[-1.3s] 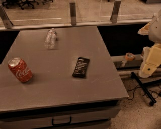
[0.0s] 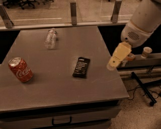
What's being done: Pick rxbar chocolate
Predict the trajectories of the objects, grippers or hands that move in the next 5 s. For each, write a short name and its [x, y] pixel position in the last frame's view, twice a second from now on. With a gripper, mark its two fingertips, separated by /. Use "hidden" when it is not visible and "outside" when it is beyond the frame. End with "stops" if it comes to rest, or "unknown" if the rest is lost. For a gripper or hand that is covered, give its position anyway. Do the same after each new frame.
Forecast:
robot gripper: [110, 69]/[124, 41] [101, 63]/[117, 43] [96, 62]/[114, 46] [91, 63]/[113, 49] [81, 64]/[111, 52] [72, 65]/[108, 55] [69, 65]/[104, 60] [72, 65]/[102, 65] [72, 66]/[100, 68] [72, 67]/[97, 69] [75, 67]/[94, 69]

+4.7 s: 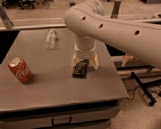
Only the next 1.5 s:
black RXBAR chocolate bar: [81, 68] [83, 68] [83, 69] [78, 62]
robot gripper: [73, 67]/[96, 69] [77, 67]/[92, 69] [77, 67]/[90, 68] [72, 61]/[85, 61]

